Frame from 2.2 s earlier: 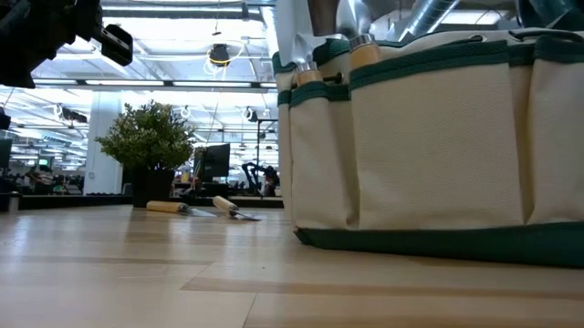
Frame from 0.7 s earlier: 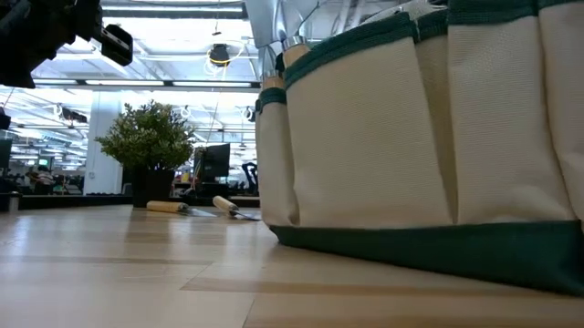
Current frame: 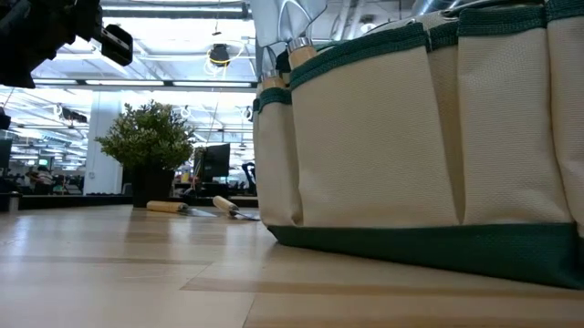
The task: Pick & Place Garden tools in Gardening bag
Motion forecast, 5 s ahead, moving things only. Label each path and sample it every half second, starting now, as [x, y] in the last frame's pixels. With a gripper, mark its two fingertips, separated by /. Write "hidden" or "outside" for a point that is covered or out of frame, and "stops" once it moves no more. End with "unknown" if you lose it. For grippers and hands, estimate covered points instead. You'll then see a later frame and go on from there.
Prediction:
beige and green gardening bag: [452, 148] [450, 148] [394, 144] [392, 146] [395, 145] [397, 144] [409, 145] [434, 148] [454, 148] [461, 148] [461, 148]
wide wooden-handled trowel: [298, 43] [297, 43] [266, 54] [262, 54] [260, 53] [259, 53] [266, 61] [286, 80] [308, 92] [317, 94] [317, 94]
dark pruning shears: hidden hidden hidden hidden hidden hidden hidden [538, 59] [549, 58] [557, 56] [557, 56]
right gripper: outside outside outside [478, 57]/[501, 75] [471, 48]/[494, 62] [465, 38]/[488, 49] [461, 32]/[484, 41] outside outside outside outside

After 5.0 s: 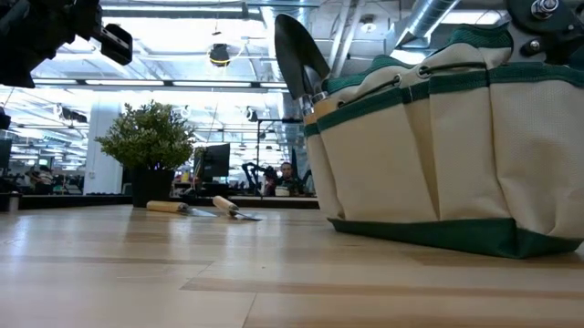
left gripper: outside outside outside outside outside outside outside outside [129, 125]/[178, 97] [125, 128]/[168, 99] [120, 131]/[157, 102]
right gripper: outside [240, 18]/[265, 38] [234, 122]/[257, 129] [228, 175]/[248, 176] [225, 193]/[242, 192] [252, 200]/[267, 196] [261, 168]/[275, 166] [267, 126]/[278, 127] [272, 84]/[281, 88] [282, 73]/[294, 76] [292, 61]/[306, 64]

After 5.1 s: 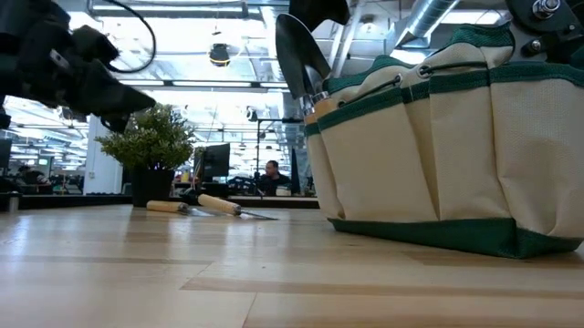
wooden-handled silver trowel: [236, 208] [236, 208] [236, 208] [236, 208] [236, 208] [236, 208] [236, 208] [236, 208] [237, 208] [271, 205] [304, 203]
wide wooden-handled trowel: [317, 94] [317, 94] [317, 94] [317, 94] [317, 94] [317, 94] [317, 94] [317, 94] [317, 94] [323, 98] [329, 102]
left gripper: [120, 132]/[155, 102] [120, 128]/[157, 95] [121, 126]/[157, 91] [121, 127]/[158, 94] [121, 132]/[158, 103] [122, 130]/[159, 98] [123, 119]/[159, 79] stops
right gripper: [294, 59]/[308, 62] [286, 73]/[301, 77] [246, 137]/[264, 144] [237, 195]/[257, 198] [239, 202]/[258, 200] [239, 195]/[257, 194] [232, 174]/[251, 177] [240, 220]/[258, 213] [241, 220]/[255, 216] [288, 208]/[301, 204] [336, 196]/[346, 192]

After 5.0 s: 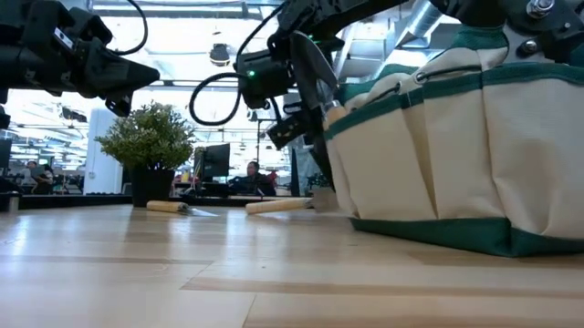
wooden-handled silver trowel: [304, 203] [320, 202] [332, 210] [332, 210] [332, 210] [332, 210] [339, 210] [359, 210] [365, 209] [374, 133] [384, 38]
right gripper: [336, 196]/[346, 192] [346, 194]/[357, 191] [346, 194]/[362, 191] [305, 153]/[341, 150] [300, 175]/[330, 174] [296, 197]/[319, 198] [314, 205]/[338, 209] [328, 213]/[354, 212] [329, 211]/[356, 212] outside outside

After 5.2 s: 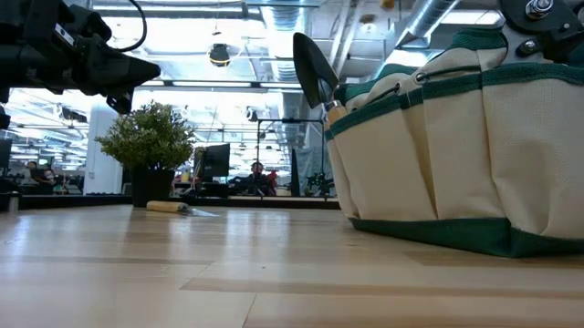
beige and green gardening bag: [469, 149] [469, 149] [469, 149] [469, 149] [469, 149] [469, 149] [467, 151] [465, 154] [462, 157] stops
wooden-handled silver trowel: [389, 0] hidden hidden [484, 0] hidden [409, 0] [404, 3] [397, 8] [390, 14] [388, 21] [385, 28]
dark pruning shears: [552, 59] [552, 59] [552, 59] [554, 59] [555, 59] [556, 59] [548, 63] [535, 69] [523, 76] [523, 78] [522, 81]
right gripper: outside outside outside outside outside outside outside outside [379, 11]/[401, 3] [380, 28]/[401, 19] [382, 46]/[401, 35]

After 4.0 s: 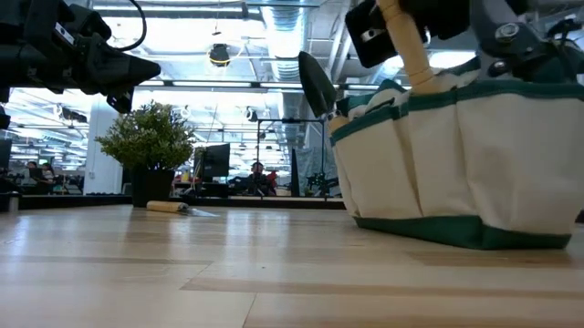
wooden-handled silver trowel: [390, 14] [388, 21] [385, 28] [383, 38] [381, 47] [379, 46] [378, 46] [383, 46] [405, 59] [423, 69] [423, 70]
right gripper: [379, 11]/[401, 3] [380, 28]/[401, 19] [382, 46]/[401, 35] [379, 75]/[405, 58] [385, 76]/[422, 68] outside outside [331, 33]/[354, 13] [364, 21]/[383, 6] [379, 16]/[396, 6] [324, 40]/[340, 36]

